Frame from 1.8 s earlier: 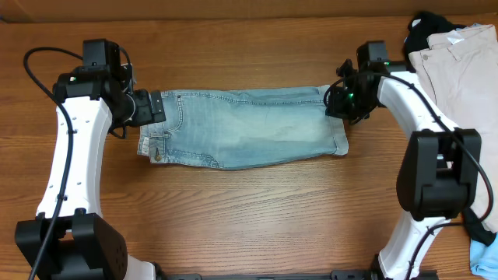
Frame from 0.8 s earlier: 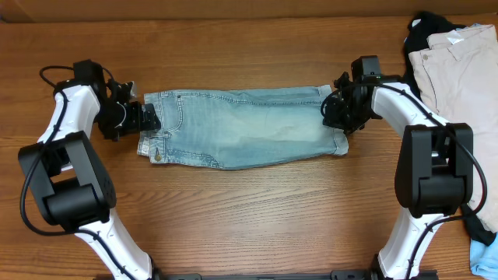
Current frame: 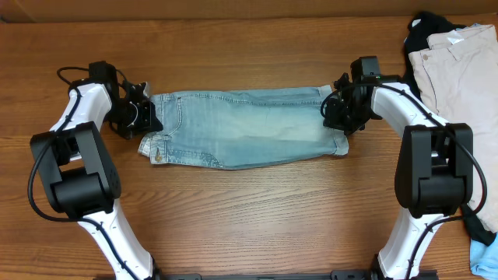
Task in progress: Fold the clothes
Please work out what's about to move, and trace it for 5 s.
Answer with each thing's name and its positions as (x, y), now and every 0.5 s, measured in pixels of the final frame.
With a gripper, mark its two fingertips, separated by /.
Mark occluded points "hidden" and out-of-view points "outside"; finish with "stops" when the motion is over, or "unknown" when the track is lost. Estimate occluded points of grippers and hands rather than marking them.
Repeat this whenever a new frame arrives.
light blue denim shorts: (241, 128) (221, 121) (212, 118) (218, 113) (233, 110) (252, 114) (255, 118) (258, 116) (256, 111) (217, 93) (125, 83)
robot's left gripper: (160, 128)/(161, 128) (136, 98)/(137, 97) (143, 91)/(144, 91) (151, 88)/(153, 88) (204, 80)/(205, 80) (263, 80)/(265, 80) (251, 84)/(287, 91) (252, 118)/(280, 137) (249, 135)/(268, 161) (219, 114)/(249, 128) (130, 89)/(160, 77)
robot's right gripper: (326, 126)/(329, 127) (316, 132)/(317, 133) (306, 125)/(307, 125) (302, 123)/(303, 123) (302, 122)/(303, 122) (302, 122)/(302, 122) (318, 106)/(328, 111) (387, 64)/(407, 78) (384, 67)/(406, 82) stops

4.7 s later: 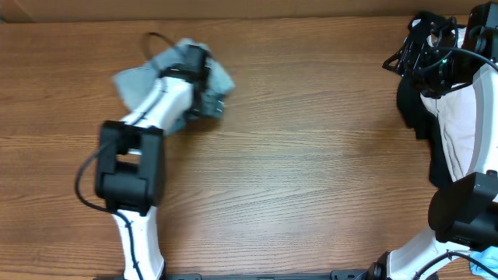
light blue denim shorts: (173, 86) (93, 82) (93, 82) (93, 82) (93, 81) (93, 78) (92, 70) stops
robot's left gripper: (179, 105)/(212, 108) (107, 76)/(136, 60) (94, 71)/(129, 59) (90, 97)/(129, 84) (99, 123)/(136, 111) (106, 122)/(140, 113) (103, 108)/(137, 99) (98, 91)/(131, 81) (92, 75)/(127, 67) (111, 88)/(121, 86) (101, 78)/(117, 74)
robot's right gripper: (383, 67)/(406, 82) (383, 70)/(405, 86) (383, 69)/(406, 85) (382, 69)/(406, 86) (383, 71)/(407, 88) stops

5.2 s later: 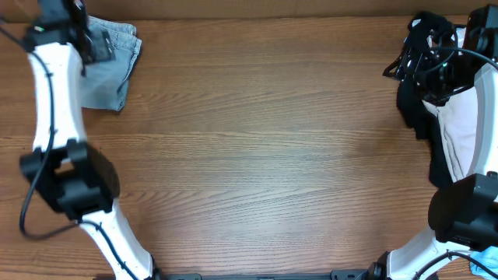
robot's left gripper: (73, 55)/(106, 48) (33, 37)/(86, 25) (52, 41)/(101, 30) (52, 41)/(101, 29) (53, 41)/(102, 29) (53, 41)/(102, 29) (53, 41)/(102, 29) (53, 41)/(102, 29) (53, 41)/(102, 30) (72, 124)/(123, 113) (108, 145)/(155, 145)
robot's right gripper: (384, 74)/(411, 91) (404, 65)/(447, 79) (423, 94)/(479, 101) (425, 93)/(482, 100) (377, 84)/(428, 75) (351, 154)/(393, 145) (346, 163)/(385, 155) stops

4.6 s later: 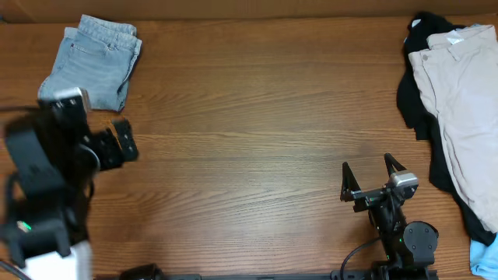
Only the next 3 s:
robot's left gripper: (80, 133)/(129, 123) (114, 152)/(159, 152) (126, 165)/(167, 164) stops

